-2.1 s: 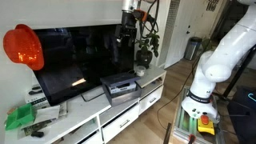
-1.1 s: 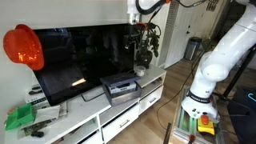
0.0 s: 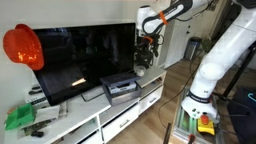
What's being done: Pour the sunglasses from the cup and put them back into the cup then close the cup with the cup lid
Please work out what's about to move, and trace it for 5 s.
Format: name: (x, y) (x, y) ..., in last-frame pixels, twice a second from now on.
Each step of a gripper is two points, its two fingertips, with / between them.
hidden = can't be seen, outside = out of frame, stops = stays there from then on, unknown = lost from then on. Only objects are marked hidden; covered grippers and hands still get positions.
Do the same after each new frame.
gripper: (143, 52)/(136, 56) (149, 57)/(142, 61) (144, 63)/(139, 66) (144, 63)/(138, 65) (146, 64)/(140, 67) (142, 67)/(138, 69) (140, 68)/(136, 70) (140, 70)/(138, 71) (139, 70)/(139, 71) (141, 69)/(141, 69) (142, 66)/(142, 66)

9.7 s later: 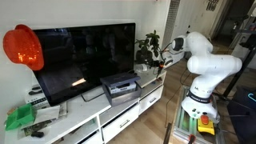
clear plastic cup: (141, 68) (140, 67) (141, 65) (142, 64) (140, 66) (139, 66) (139, 68) (139, 70) (139, 72) (139, 73) (139, 74)
sunglasses: (140, 68) (140, 67) (142, 67) (143, 66) (146, 74) (147, 76) stops
gripper: (145, 65)/(145, 64) (145, 64)/(145, 63) (145, 61)/(145, 61) (145, 61)/(145, 61) (144, 62)/(144, 62) (143, 63)/(143, 62) (140, 61)/(140, 61) (138, 64)/(138, 63) (141, 68)/(141, 68) (142, 70)/(142, 70) (139, 70)/(139, 71)

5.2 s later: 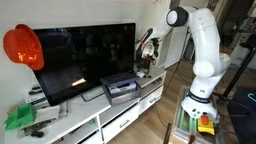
gripper: (139, 71)/(138, 71) (142, 67)/(139, 68) (148, 63)/(146, 64) (148, 63)/(147, 63) (149, 64)/(149, 65) (152, 67)/(151, 69) (149, 71)/(149, 73) (148, 73)/(147, 75) (148, 75)/(148, 76) stops

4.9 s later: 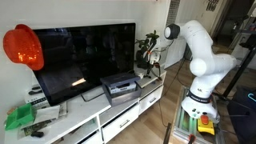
sunglasses: (147, 76) (147, 76) (148, 72) (149, 65) (148, 63) (145, 66) (141, 71) (141, 74) stops
gripper: (148, 76)/(148, 76) (147, 74)/(147, 75) (148, 71)/(148, 71) (150, 64)/(150, 64) (149, 61)/(150, 62) (145, 64)/(146, 64) (143, 67)/(143, 67) (141, 67)/(142, 68) (140, 67)/(142, 68) (148, 64)/(150, 67) (155, 64)/(154, 67)

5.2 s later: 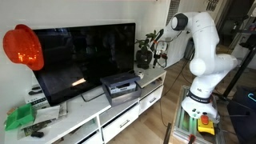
clear cup lid: (151, 72) (151, 72) (151, 72) (151, 72) (151, 71) (152, 69) (152, 67) (151, 64) (145, 66) (142, 68) (141, 69)
gripper: (155, 66)/(154, 68) (155, 66)/(153, 68) (157, 69)/(154, 71) (157, 71)/(152, 73) (154, 73)/(152, 74) (153, 73)/(153, 73) (155, 67)/(154, 67) (154, 62)/(153, 62) (147, 63)/(147, 63) (145, 66)/(145, 66) (144, 67)/(144, 67)

